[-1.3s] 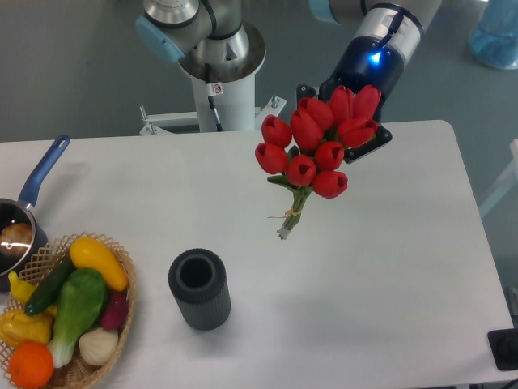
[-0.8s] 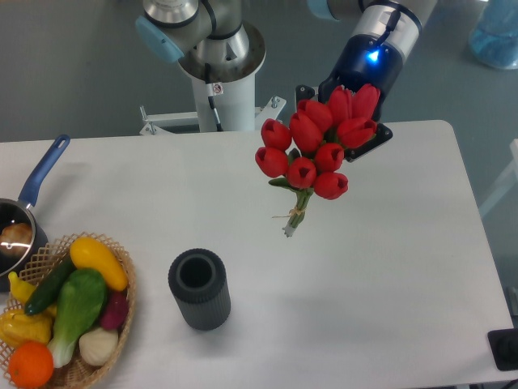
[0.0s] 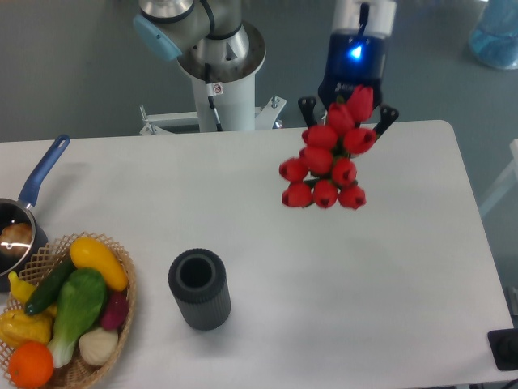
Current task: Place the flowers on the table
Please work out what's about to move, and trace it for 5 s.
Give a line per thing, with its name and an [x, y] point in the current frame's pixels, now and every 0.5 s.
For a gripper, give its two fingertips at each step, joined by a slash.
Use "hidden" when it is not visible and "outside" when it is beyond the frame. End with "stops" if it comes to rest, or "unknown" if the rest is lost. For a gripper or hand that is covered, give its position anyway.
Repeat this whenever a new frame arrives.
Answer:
red tulip bouquet: [329, 154] [317, 199] [302, 227] [312, 229] [324, 237] [331, 246] [332, 253] [333, 264] [334, 270] stops
gripper: [352, 180]/[336, 178] [341, 207]/[327, 205] [323, 226]/[312, 223] [332, 226]/[320, 223] [348, 228]/[337, 226] [349, 239]/[338, 236] [350, 244]/[338, 241] [359, 247]/[334, 241] [361, 248]/[333, 241] [379, 241]/[335, 231] [391, 241]/[339, 237]

